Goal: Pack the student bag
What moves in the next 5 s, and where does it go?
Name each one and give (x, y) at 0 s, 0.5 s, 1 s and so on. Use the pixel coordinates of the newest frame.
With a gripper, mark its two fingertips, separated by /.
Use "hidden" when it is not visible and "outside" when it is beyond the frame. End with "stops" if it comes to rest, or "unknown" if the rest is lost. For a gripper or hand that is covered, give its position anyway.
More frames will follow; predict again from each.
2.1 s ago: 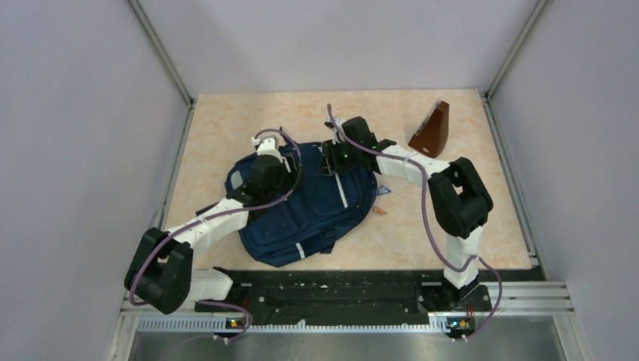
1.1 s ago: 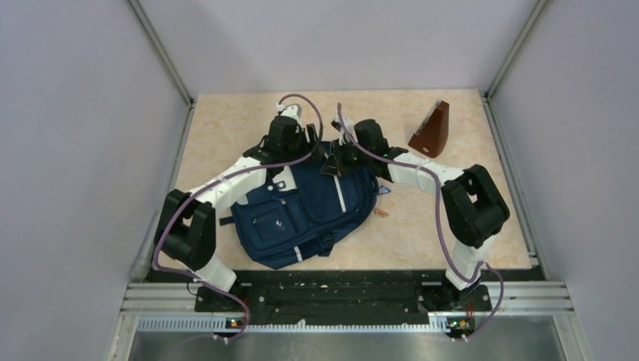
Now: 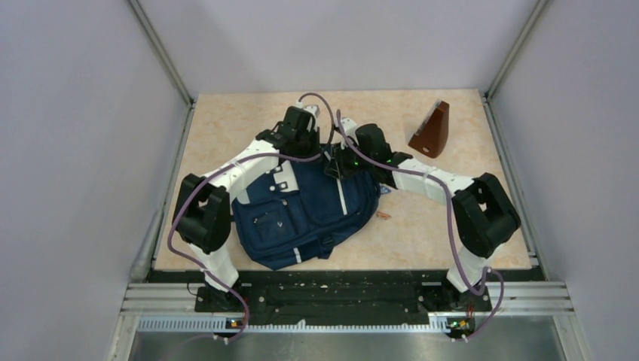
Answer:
navy blue backpack: (305, 205) (302, 207) (296, 210) (293, 211) (290, 212) stops
robot's left gripper: (321, 160)/(321, 160) (318, 160)/(318, 160) (310, 164)/(310, 164) (305, 165)/(305, 165) (302, 164)/(302, 164) stops
robot's right gripper: (324, 172)/(328, 170) (339, 170)/(352, 164) (378, 210)/(394, 209) (378, 220)/(393, 223) (367, 207)/(383, 208) (369, 211)/(385, 210) (377, 216)/(389, 216) (379, 216)/(385, 216) (383, 215)/(385, 215) (383, 225)/(389, 225) (382, 221)/(388, 222)

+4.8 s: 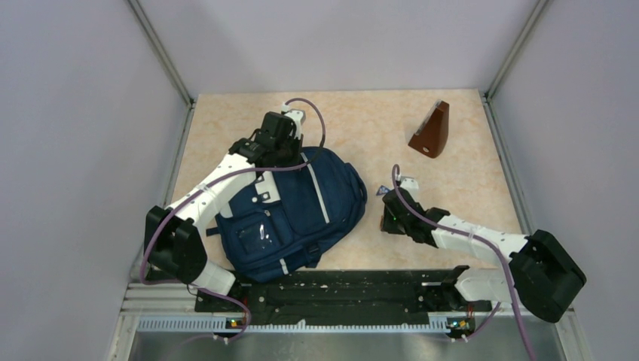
small orange triangle: hidden (382, 220) (382, 219) (380, 205) (328, 181) (317, 180) (310, 183) (305, 189) stops
robot's right gripper: (382, 223)/(389, 223) (383, 221)/(387, 221) (382, 217)/(382, 217) (381, 206)/(381, 206) (328, 181)/(328, 181) (310, 177)/(310, 176) (310, 181)/(310, 181) (305, 189)/(306, 188) (309, 187)/(318, 181) (363, 173)/(379, 171) (381, 195)/(395, 200)

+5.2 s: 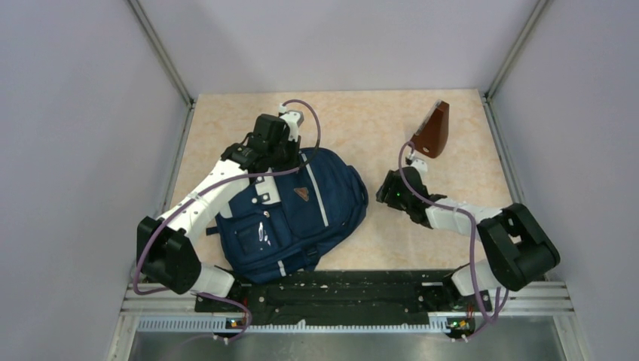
small blue triangle: hidden hidden hidden hidden hidden hidden hidden (335, 175) (318, 175) (312, 180) (307, 185)
robot's right gripper: (379, 194)/(393, 198) (371, 177)/(384, 180) (373, 182)/(386, 183) (379, 181)/(381, 181) (386, 186)/(386, 186) (390, 192)/(390, 192) (370, 178)/(370, 178) (322, 161)/(322, 161) (310, 165)/(310, 165) (300, 167)/(300, 167) (306, 169)/(306, 169)

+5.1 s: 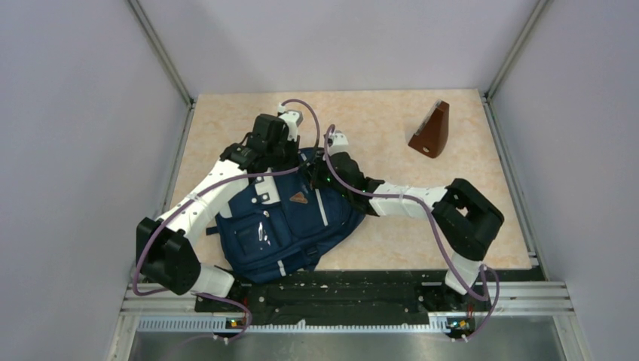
navy blue backpack: (288, 213) (288, 213) (288, 214) (288, 215) (291, 216) (298, 216) (305, 217) (307, 218) (307, 218) (313, 216) (318, 214)
small orange triangle: (299, 197) (300, 198) (301, 198) (301, 198) (305, 198) (316, 198) (325, 197) (326, 197) (326, 197) (330, 193) (333, 190)
small blue triangle: (306, 186) (307, 190) (309, 193) hidden hidden (329, 192) (331, 192) (332, 193) (333, 193) (336, 188) (339, 185)
robot's left gripper: (299, 165)/(299, 165) (298, 164)/(298, 164) (286, 153)/(301, 157) (285, 162)/(303, 164) (287, 177)/(304, 177) (296, 187)/(310, 190) (308, 180)/(323, 186) (312, 171)/(328, 174) (306, 174)/(322, 179) (311, 178)/(325, 185) (299, 162)/(319, 168)
robot's right gripper: (302, 171)/(302, 171) (307, 176)/(308, 176) (315, 199)/(328, 193) (323, 213)/(337, 206) (333, 207)/(337, 205) (348, 201)/(348, 201) (355, 198)/(355, 198) (355, 198)/(355, 198) (354, 196)/(354, 196) (361, 185)/(361, 185) (358, 158)/(358, 158)

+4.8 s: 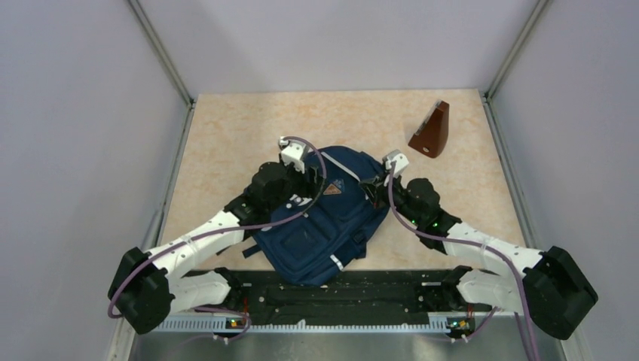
small orange triangle: (332, 189) (333, 192) (333, 192) (334, 193) (334, 193) (334, 193) (340, 199) (346, 207) hidden hidden hidden
robot's left gripper: (309, 169)/(325, 176) (307, 163)/(324, 172) (316, 175)/(331, 183) (320, 180)/(335, 187) (323, 183)/(337, 190) (325, 183)/(339, 192) (324, 186)/(338, 195) (341, 195)/(352, 207) (355, 196)/(363, 206) (346, 191)/(356, 202) (350, 196)/(358, 208)
robot's right gripper: (360, 181)/(360, 181) (360, 141)/(360, 141) (353, 186)/(366, 178) (358, 192)/(370, 186) (366, 187)/(367, 186) (364, 192)/(365, 192) (354, 204)/(359, 199) (358, 201)/(364, 196) (364, 206)/(375, 200) (354, 202)/(365, 197) (361, 199)/(361, 199)

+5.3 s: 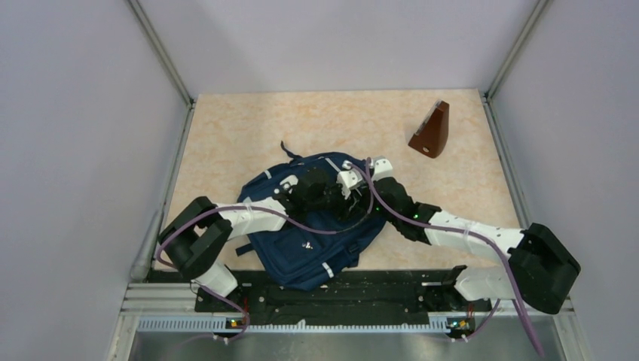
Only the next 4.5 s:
robot's left gripper: (356, 197)/(363, 209) (359, 204)/(361, 207) (359, 204)/(359, 204) (357, 205)/(362, 215) (361, 203)/(365, 217) (368, 205)/(370, 218) (368, 215)/(368, 215) (359, 214)/(359, 214) (350, 206)/(356, 215) (345, 202)/(352, 212)
robot's right gripper: (361, 198)/(361, 198) (362, 198)/(362, 198) (363, 198)/(363, 198) (365, 200)/(365, 200) (365, 201)/(365, 201) (367, 203)/(367, 203) (367, 204)/(368, 204) (371, 202)/(371, 202) (375, 203)/(378, 202) (370, 206)/(382, 202)

